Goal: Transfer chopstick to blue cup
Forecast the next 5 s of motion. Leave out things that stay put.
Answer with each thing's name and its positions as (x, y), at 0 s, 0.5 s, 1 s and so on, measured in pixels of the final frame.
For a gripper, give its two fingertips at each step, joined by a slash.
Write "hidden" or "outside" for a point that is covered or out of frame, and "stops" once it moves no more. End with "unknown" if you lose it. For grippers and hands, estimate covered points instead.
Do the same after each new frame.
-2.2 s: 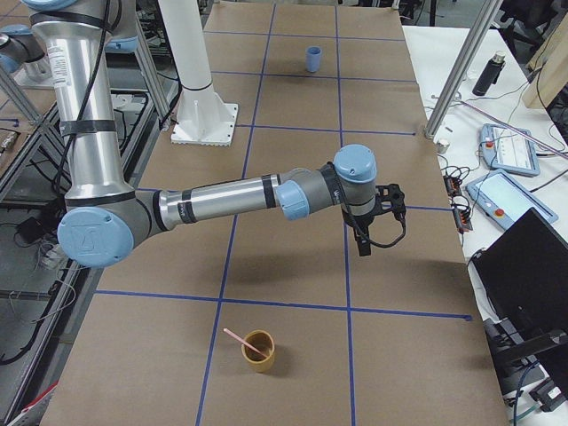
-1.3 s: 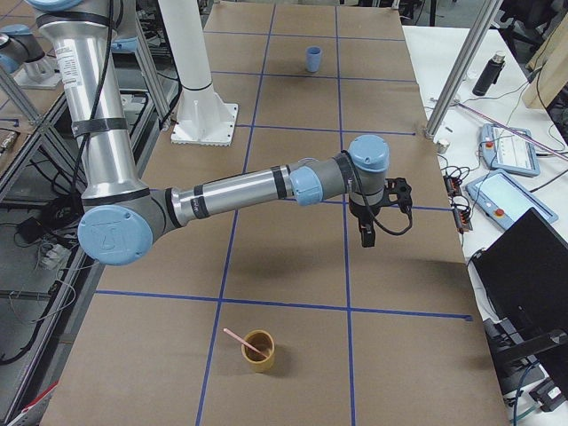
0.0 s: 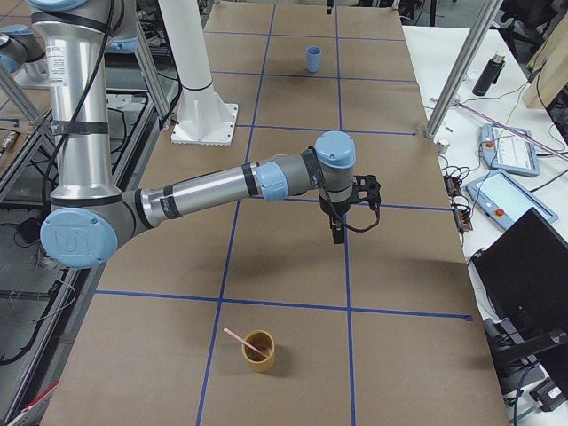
blue cup: (313, 59) (313, 59) (313, 59) (313, 59) (314, 71) (315, 90) (317, 108) (313, 115) (311, 117) stops
robot's left gripper: (330, 11)/(328, 17) (321, 32)/(319, 39) (317, 44)/(315, 52) (315, 53)/(313, 59) (318, 59)/(318, 59) (323, 76)/(323, 76) (315, 105)/(315, 105) (310, 111)/(310, 111) (309, 105)/(310, 110) (316, 72)/(320, 77) (321, 57)/(325, 62)
robot's right gripper: (334, 214)/(338, 241) (333, 214)/(337, 241) (330, 219)/(334, 246) (330, 219)/(333, 246) (330, 218)/(334, 245) (329, 216)/(333, 243) (329, 215)/(333, 242) (329, 214)/(333, 241) (329, 214)/(332, 241) (331, 220)/(332, 248) (295, 276)/(291, 310)

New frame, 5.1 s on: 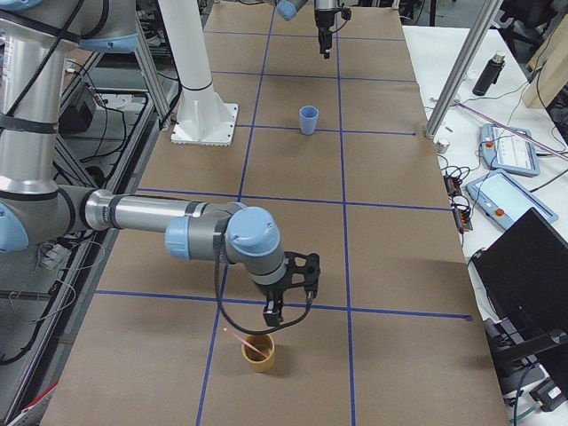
pink chopstick: (247, 343) (246, 343) (248, 341) (250, 339) (253, 336) (248, 326) (240, 314) (250, 290) (275, 256) (300, 223) (307, 181)
yellow-brown cup: (258, 351) (258, 351) (260, 351) (262, 351) (264, 351) (267, 348) (270, 343) stops
robot's right gripper: (285, 283)/(280, 318) (233, 312)/(226, 347) (232, 327)/(229, 341) (238, 332)/(238, 335) (237, 327)/(236, 330) (226, 305)/(225, 309) (214, 298)/(214, 301) (209, 278)/(209, 281) (230, 254)/(229, 258) (281, 209)/(280, 211) (310, 150)/(310, 152)

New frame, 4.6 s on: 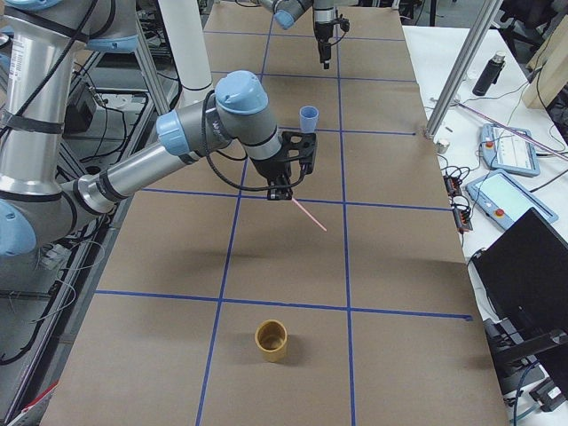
pink chopstick: (307, 213) (307, 168) (306, 123) (305, 98) (304, 96) (302, 94) (303, 102) (304, 111) (305, 117) stops
robot's left gripper: (321, 66)/(325, 72) (321, 66)/(325, 72) (321, 67)/(325, 73) (322, 67)/(325, 73) (322, 67)/(325, 73) (322, 67)/(325, 73) (322, 67)/(325, 73) (322, 67)/(325, 73) (322, 67)/(326, 73) (331, 58)/(333, 64) (347, 35)/(345, 44)
robot's right gripper: (291, 193)/(291, 195) (313, 134)/(312, 136) (307, 89)/(306, 91) (293, 79)/(292, 81) (291, 77)/(290, 78) (299, 78)/(298, 80) (304, 82)/(303, 83) (308, 80)/(303, 89) (322, 81)/(313, 99) (345, 122)/(341, 143) (363, 166)/(365, 189)

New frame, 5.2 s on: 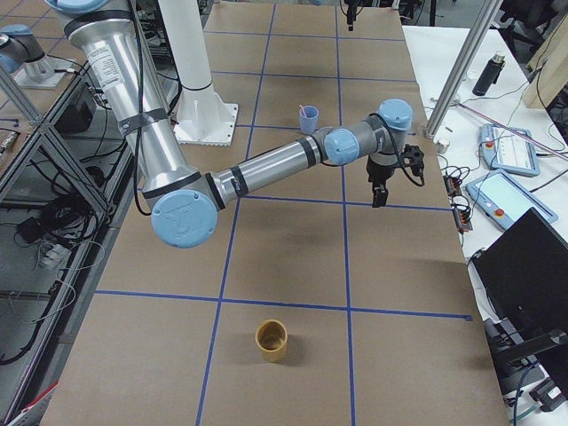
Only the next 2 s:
robot's left gripper: (352, 25)/(349, 34) (350, 13)/(346, 20) (334, 10)/(330, 15) (329, 8)/(325, 14) (327, 8)/(323, 13)
robot's right gripper: (371, 182)/(375, 205) (384, 210)/(390, 234) (383, 218)/(389, 243) (381, 223)/(386, 249) (377, 226)/(383, 252)

